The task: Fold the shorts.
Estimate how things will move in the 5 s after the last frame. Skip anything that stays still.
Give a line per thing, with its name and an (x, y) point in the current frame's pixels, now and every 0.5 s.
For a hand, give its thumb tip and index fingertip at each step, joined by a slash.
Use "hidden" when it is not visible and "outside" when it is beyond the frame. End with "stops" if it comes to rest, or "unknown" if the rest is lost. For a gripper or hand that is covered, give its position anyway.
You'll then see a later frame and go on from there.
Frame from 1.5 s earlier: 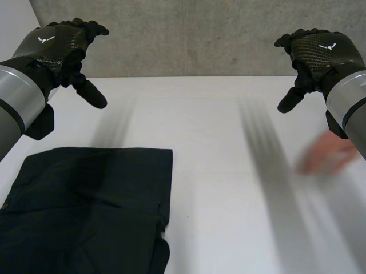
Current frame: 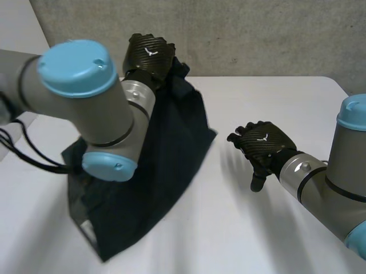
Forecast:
dark green shorts: (140, 160) (146, 171) (146, 171) (146, 171) (125, 141) (121, 122) (180, 144) (192, 148) (188, 147) (174, 135) (183, 80)
left robot hand: (181, 73)/(177, 61) (124, 126)/(132, 92) (122, 255)/(138, 194) (120, 252)/(130, 220) (96, 126)/(102, 102) (96, 40)/(101, 18) (191, 109)/(207, 67) (146, 205)/(154, 162) (135, 194)/(143, 166) (129, 132)/(133, 113) outside
right robot hand: (255, 189)/(228, 139) (252, 194)/(226, 142) (252, 195)/(226, 143) (252, 197)/(226, 146) (252, 195)/(226, 144) (258, 187)/(232, 137) (289, 157)/(269, 107) (264, 183)/(238, 147) (257, 173)/(245, 158) (261, 139)/(253, 124) outside

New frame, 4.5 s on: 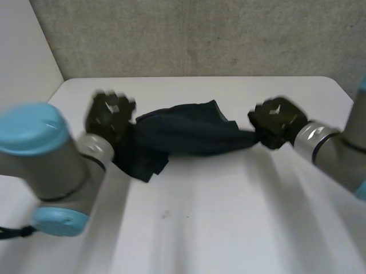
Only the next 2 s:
dark green shorts: (174, 135) (183, 80) (197, 128) (197, 138) (197, 140)
left robot hand: (129, 132)/(133, 113) outside (124, 58)/(128, 45) (136, 136)/(143, 101) (141, 169)/(148, 140)
right robot hand: (261, 139)/(253, 124) outside (269, 67)/(265, 54) (266, 151)/(250, 115) (262, 179)/(248, 152)

